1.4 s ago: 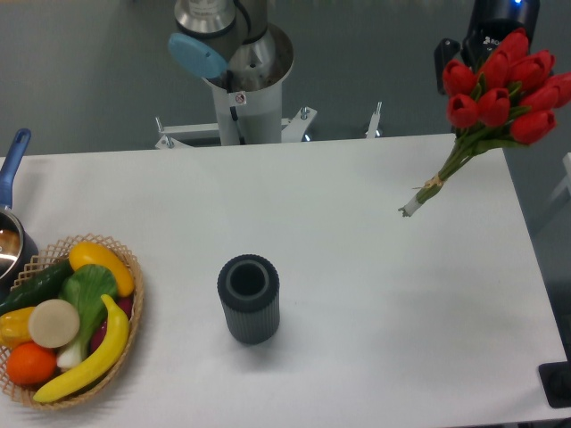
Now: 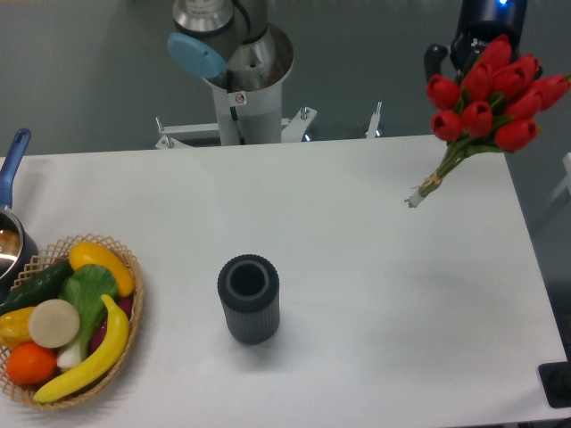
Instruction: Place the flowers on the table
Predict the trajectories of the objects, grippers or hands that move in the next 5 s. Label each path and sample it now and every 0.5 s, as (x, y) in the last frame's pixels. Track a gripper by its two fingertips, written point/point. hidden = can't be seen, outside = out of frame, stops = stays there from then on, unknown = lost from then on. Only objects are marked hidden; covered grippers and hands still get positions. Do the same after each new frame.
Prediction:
red tulip bouquet: (483, 110) (443, 155) (405, 202) (395, 226) (384, 249) (372, 267) (365, 280) (365, 289) stops
gripper: (484, 148)/(448, 141) (450, 181)/(417, 178) (423, 209)/(396, 204) (411, 234)/(387, 227) (402, 251)/(380, 243) (387, 266)/(367, 257) (379, 276)/(360, 266) (390, 281)/(359, 266) (414, 269)/(369, 249) (477, 204)/(425, 190) (487, 139)/(440, 117)

